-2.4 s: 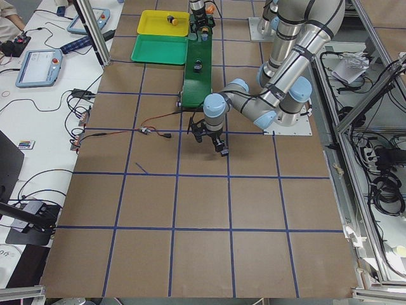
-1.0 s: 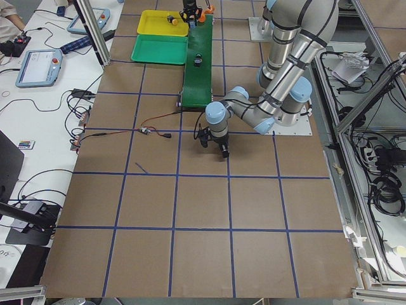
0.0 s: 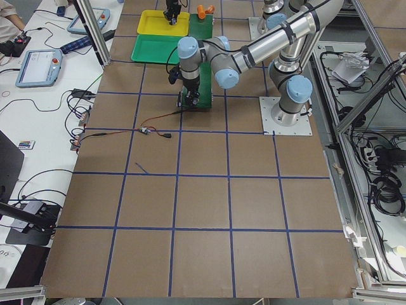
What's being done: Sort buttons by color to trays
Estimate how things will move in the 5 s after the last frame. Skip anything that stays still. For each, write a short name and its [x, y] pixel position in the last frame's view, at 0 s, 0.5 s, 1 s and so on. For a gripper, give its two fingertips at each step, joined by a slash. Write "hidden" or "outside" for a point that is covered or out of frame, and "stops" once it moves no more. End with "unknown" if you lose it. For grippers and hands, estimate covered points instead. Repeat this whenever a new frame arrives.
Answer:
green-capped push button: hidden hidden hidden [199, 50] [199, 48] [199, 46] [199, 44] [199, 43] [199, 41] [200, 39] [200, 38]
green-capped push button: [194, 100] [195, 90] [196, 82] [197, 79] [197, 76] [197, 74] [197, 72] [197, 69] [197, 67] [197, 65] [198, 64]
robot's left gripper: [192, 106]/[196, 94] [197, 86]/[198, 75] [197, 80]/[197, 67] [203, 57]/[204, 44] [209, 44]/[210, 31] [207, 38]/[208, 25] [206, 38]/[207, 25] [206, 37]/[206, 24] stops
robot's right gripper: [173, 26]/[177, 23] [170, 24]/[179, 18] [182, 8]/[191, 1] outside [195, 4]/outside [197, 12]/[210, 8] [193, 23]/[206, 20] [189, 32]/[203, 30] [192, 36]/[206, 33] [194, 38]/[208, 35] [196, 40]/[209, 37]

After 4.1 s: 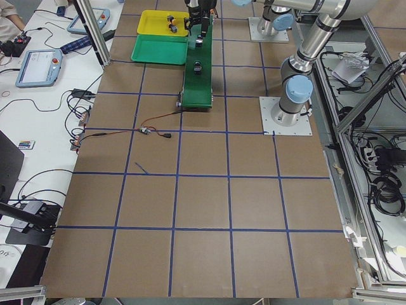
green-capped push button: [199, 41] [200, 39] [200, 38] [199, 35] [187, 28] [178, 28] [171, 36] [166, 43] stops
green-capped push button: [197, 67] [198, 65] [198, 63] [198, 61] [198, 59] [198, 58] [198, 56] [198, 54] [198, 52] [199, 50] [199, 48]
robot's right gripper: [193, 36]/[206, 34] [194, 38]/[208, 36] [196, 40]/[210, 37] [199, 40]/[206, 39] [192, 32]/[197, 31] [171, 29]/[177, 27] [167, 42]/[171, 39] [167, 47]/[171, 44] [163, 37]/[171, 30] [176, 15]/[186, 8] [187, 7]/[198, 1]

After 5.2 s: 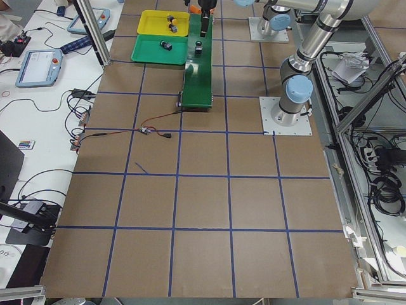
green-capped push button: [199, 47] [199, 45] [199, 44] [199, 42] [199, 40] [199, 39] [199, 37] [199, 35] [199, 33] [199, 31] [197, 28]
robot's right gripper: [189, 7]/[200, 1] [189, 8]/[201, 3] [190, 11]/[202, 6] [190, 18]/[203, 14] [191, 24]/[204, 21] [192, 27]/[206, 26] [195, 32]/[208, 30] [195, 34]/[208, 32] [194, 35]/[208, 33] [195, 35]/[206, 32] [196, 31]/[202, 30]

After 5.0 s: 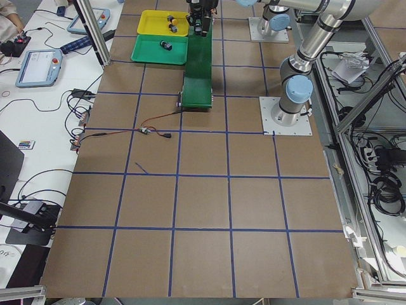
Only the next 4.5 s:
green-capped push button: [198, 29] [186, 26] [178, 26] [178, 32] [178, 39] [178, 44] stops
robot's right gripper: [197, 32]/[203, 30] [187, 23]/[193, 22] [175, 31]/[180, 29] [172, 41]/[176, 38] [167, 36]/[175, 30] [174, 19]/[180, 11] outside outside stops

